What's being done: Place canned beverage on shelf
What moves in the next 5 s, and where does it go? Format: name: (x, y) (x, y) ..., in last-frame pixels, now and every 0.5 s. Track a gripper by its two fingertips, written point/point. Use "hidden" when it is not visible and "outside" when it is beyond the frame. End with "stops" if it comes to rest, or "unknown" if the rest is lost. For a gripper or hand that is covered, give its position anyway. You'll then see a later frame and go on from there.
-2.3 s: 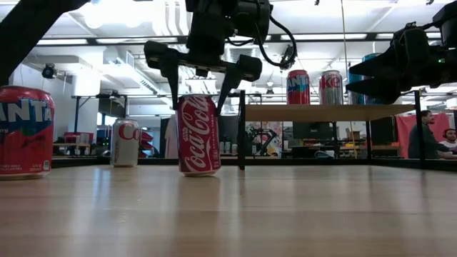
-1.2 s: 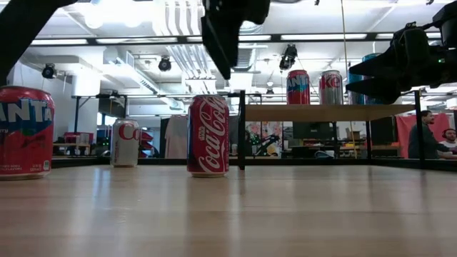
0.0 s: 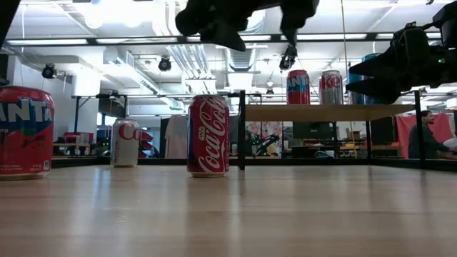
robot's left gripper: (246, 45)/(294, 40) (259, 48)/(309, 31) (251, 43)/(304, 29) (238, 40)/(296, 33) (232, 49)/(285, 32) (206, 63)/(251, 51) (190, 87)/(231, 75) (190, 101)/(229, 89) (188, 113)/(228, 100) (193, 127)/(235, 118) (204, 128)/(235, 124)

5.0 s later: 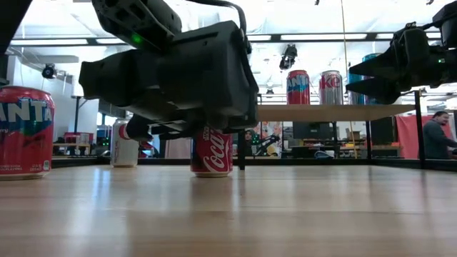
red Coca-Cola can: (212, 136) (223, 118) (256, 64) (279, 50) (283, 58) (271, 63) (256, 44) (228, 25) (222, 39) (213, 130) (209, 152)
robot's left gripper: (204, 128)/(235, 124) (215, 104)/(247, 104) (244, 57)/(276, 53) (268, 50)/(295, 44) (275, 63)/(298, 57) (262, 65)/(283, 60) (254, 49)/(274, 43) (225, 28)/(243, 22) (221, 35)/(238, 21) (229, 54)/(248, 40) (231, 52)/(250, 38)

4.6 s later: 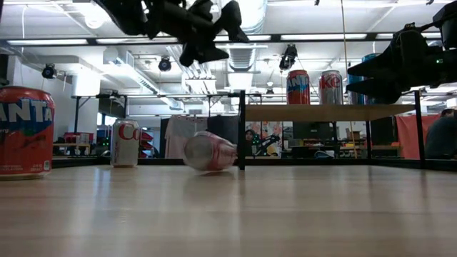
robot's left gripper: (230, 55)/(248, 41) (232, 55)/(251, 40) (204, 57)/(231, 47) (219, 51)/(250, 39) (201, 66)/(241, 60) (182, 98)/(223, 101) (187, 122)/(226, 125) (190, 141)/(222, 144) (197, 143)/(221, 144) (193, 160)/(232, 160) (192, 179)/(230, 179)

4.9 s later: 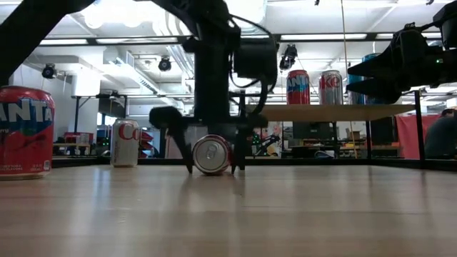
red Coca-Cola can: (213, 154) (216, 154) (220, 147) (214, 140) (213, 152) (220, 155) (228, 155) (232, 156) (242, 156) (244, 156) (318, 156)
robot's left gripper: (192, 174)/(231, 174) (196, 169)/(234, 169) (200, 165)/(235, 165) (187, 86)/(237, 86) (199, 85)/(221, 84) (186, 118)/(228, 121) (200, 138)/(242, 138) (207, 160)/(247, 161) (213, 170)/(264, 167) (208, 183)/(260, 182) (301, 94)/(354, 54)

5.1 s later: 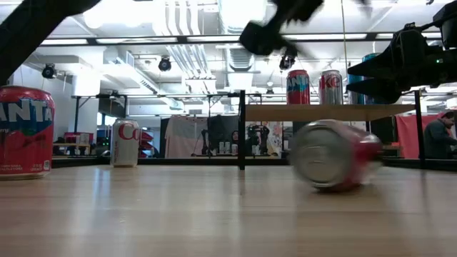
red Coca-Cola can: (336, 156) (456, 152) hidden hidden hidden hidden hidden hidden hidden hidden (448, 153)
robot's left gripper: (319, 62)/(369, 12) (328, 10)/outside (312, 50)/outside (263, 84)/(301, 51) (262, 62)/(287, 38) (256, 79)/(271, 40) (182, 87)/(176, 58) (155, 73)/(130, 41) (157, 86)/(131, 59) (156, 113)/(131, 90) (158, 119)/(138, 99)
robot's right gripper: (351, 89)/(351, 101) (351, 89)/(351, 101) (351, 89)/(351, 101) (351, 89)/(351, 101) (351, 89)/(351, 101) (351, 89)/(351, 101) (351, 89)/(351, 101) (351, 89)/(351, 101) (351, 89)/(351, 101) (362, 83)/(358, 113) (380, 95)/(380, 116)

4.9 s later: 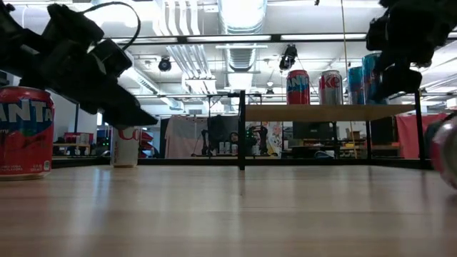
red Coca-Cola can: (456, 153) (401, 155) (352, 155) (320, 155) (321, 155) (315, 155) (311, 156) (308, 153) (259, 116) (210, 79) (174, 51)
robot's left gripper: (157, 123)/(137, 103) (136, 104)/(110, 82) (134, 70)/(105, 42) (133, 66)/(105, 37) (133, 66)/(105, 37) (134, 67)/(105, 39) (135, 74)/(107, 47) (135, 82)/(108, 56) (136, 91)/(109, 66) (135, 101)/(109, 77) (135, 108)/(109, 86)
robot's right gripper: (374, 91)/(375, 113) (424, 91)/(389, 114) (388, 98)/(333, 100) (370, 151)/(305, 147) (349, 172)/(286, 167) (327, 161)/(276, 159) (306, 203)/(269, 192) (297, 202)/(270, 195) (289, 194)/(268, 190) (174, 80)/(177, 96) (143, 19)/(157, 48)

